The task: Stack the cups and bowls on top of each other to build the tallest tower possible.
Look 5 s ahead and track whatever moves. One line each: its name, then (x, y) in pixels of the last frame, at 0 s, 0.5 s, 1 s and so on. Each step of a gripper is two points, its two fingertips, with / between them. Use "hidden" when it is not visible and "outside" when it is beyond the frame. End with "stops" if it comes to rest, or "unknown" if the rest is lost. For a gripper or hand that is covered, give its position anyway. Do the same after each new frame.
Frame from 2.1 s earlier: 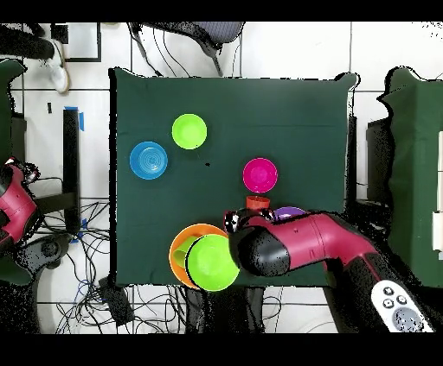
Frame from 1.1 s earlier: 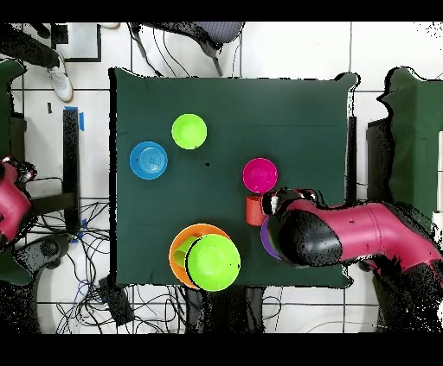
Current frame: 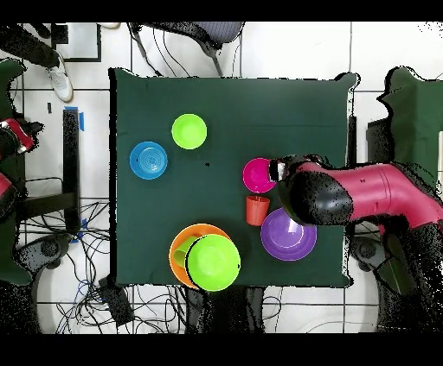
gripper: (286, 158)/(286, 158) (288, 144)/(288, 144) (291, 137)/(291, 137) (277, 129)/(277, 129) (269, 127)/(269, 127) (268, 126)/(268, 126) (268, 126)/(268, 126) (266, 127)/(266, 127) (264, 129)/(264, 129) (266, 134)/(266, 134) (260, 148)/(274, 142)

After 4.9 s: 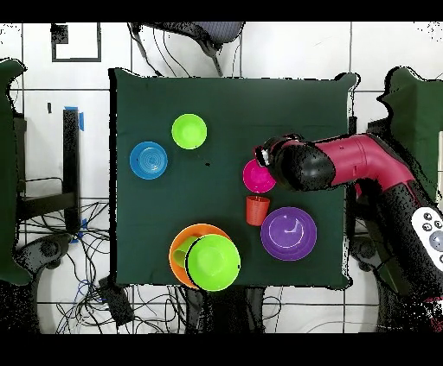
gripper: (260, 148)/(274, 142) (261, 151)/(274, 145) (256, 156)/(269, 151) (254, 179)/(264, 170) (261, 197)/(268, 185) (268, 191)/(274, 180) (267, 185)/(274, 174) (262, 183)/(268, 172) (257, 185)/(264, 174) (259, 189)/(266, 178) (261, 194)/(268, 184)

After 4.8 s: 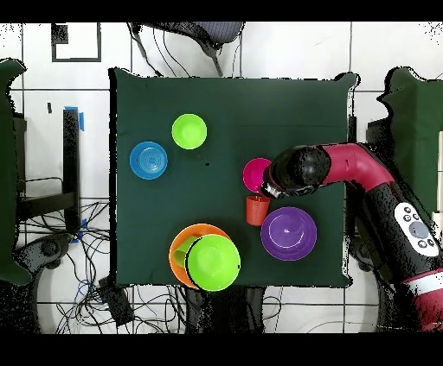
small pink bowl: (260, 175) (260, 175) (260, 175) (260, 175) (260, 175) (260, 175) (258, 179) (258, 184) stops
gripper: (260, 192)/(267, 181) (262, 196)/(268, 186) (261, 197)/(268, 186) (260, 197)/(267, 187) (255, 198)/(261, 188) (248, 202)/(254, 192) (246, 207)/(253, 197) (250, 211)/(256, 202) (258, 213)/(265, 204) stops

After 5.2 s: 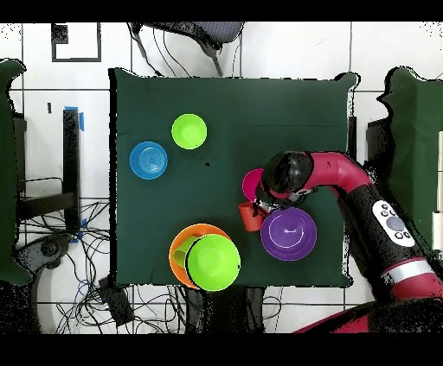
gripper: (254, 215)/(260, 205) (253, 215)/(259, 206) (257, 214)/(263, 204) (261, 209)/(268, 199) (255, 206)/(262, 197) (253, 206)/(260, 197) (253, 206)/(260, 197) (249, 209)/(255, 200) (246, 209)/(253, 200) (245, 209)/(251, 200) (240, 211)/(247, 202)

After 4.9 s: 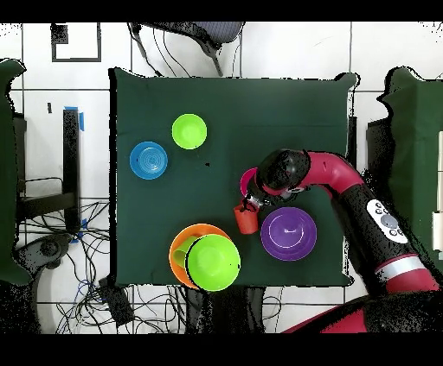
red cup: (246, 219) (244, 220) (246, 222) (248, 224) (248, 224) (249, 225) (250, 225) (253, 226) (258, 223) (258, 223) (262, 220)
small pink bowl: (258, 184) (256, 187) (254, 189) (251, 192) (251, 193) (251, 194) (252, 199) (253, 200) (253, 187) stops
large purple bowl: (289, 233) (289, 233) (289, 233) (289, 233) (289, 233) (289, 233) (289, 234) (291, 234) (297, 235) stops
gripper: (241, 210)/(248, 201) (237, 212)/(244, 203) (238, 214)/(244, 205) (242, 221)/(248, 212) (246, 222)/(252, 213) (246, 223)/(252, 214) (246, 226)/(251, 217) (244, 227)/(250, 219) (246, 223)/(246, 223) (246, 223)/(246, 223) (252, 220)/(252, 220)

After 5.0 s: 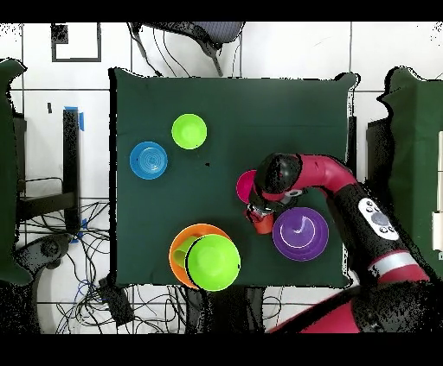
red cup: (262, 220) (295, 196) (306, 193) (302, 186) (291, 166) (283, 171) (267, 183) (248, 191) (234, 200) (226, 211) (220, 217)
large purple bowl: (300, 234) (316, 235) stops
gripper: (252, 220)/(252, 220) (285, 205)/(285, 205) (299, 206)/(299, 206) (292, 197)/(292, 197) (280, 176)/(280, 176) (271, 180)/(271, 180) (259, 189)/(259, 189) (238, 198)/(238, 198) (224, 208)/(224, 208) (216, 220)/(216, 220) (210, 226)/(210, 226)

